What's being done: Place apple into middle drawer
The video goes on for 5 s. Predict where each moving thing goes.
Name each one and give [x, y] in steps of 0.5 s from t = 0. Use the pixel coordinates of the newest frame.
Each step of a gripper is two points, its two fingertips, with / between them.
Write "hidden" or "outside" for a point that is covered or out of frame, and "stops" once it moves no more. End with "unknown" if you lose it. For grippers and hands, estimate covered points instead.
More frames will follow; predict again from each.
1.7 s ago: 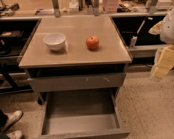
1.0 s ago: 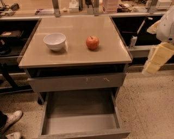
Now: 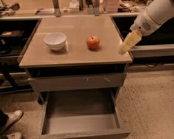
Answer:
red apple: [93, 43] [93, 43] [93, 43] [93, 43] [93, 43] [93, 43] [93, 43] [93, 43] [93, 42] [93, 42] [97, 41]
gripper with yellow fingers: [121, 53]/[122, 49] [114, 50]/[115, 46] [107, 47]/[108, 43] [100, 46]/[102, 43] [94, 46]/[95, 42] [89, 46]/[91, 42] [88, 48]/[90, 43] [87, 48]/[89, 43] [88, 47]/[90, 42] [89, 47]/[91, 40] [92, 46]/[94, 39]

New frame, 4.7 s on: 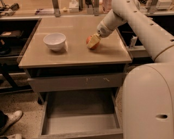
red apple: [93, 42] [99, 41] [105, 39] [111, 43] [113, 52] [112, 59] [110, 67] [108, 75] [103, 80] [98, 85] [94, 87]
gripper with yellow fingers: [89, 47]/[91, 40] [94, 45]/[96, 38] [99, 44]/[101, 37] [104, 48]/[106, 40] [106, 57]/[108, 49] [104, 64]/[106, 56] [102, 72]/[104, 64] [100, 79]/[102, 71] [95, 84]/[97, 77] [89, 88]/[92, 81] [86, 90]/[88, 84]

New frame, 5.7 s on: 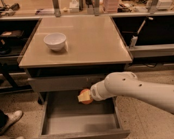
red apple: [87, 96] [83, 101] [80, 105] [79, 108] [77, 111] [77, 114] [78, 118] [78, 120] [78, 120] [78, 120] [82, 120]
gripper with yellow fingers: [79, 99]/[81, 93] [75, 103]/[77, 98] [73, 107]/[75, 101] [71, 109]/[74, 104] [70, 112]/[72, 107] [70, 115]/[73, 110] [71, 118]/[74, 113] [72, 119]/[74, 115] [72, 119]/[74, 115] [72, 119]/[74, 115] [70, 119]/[72, 115]

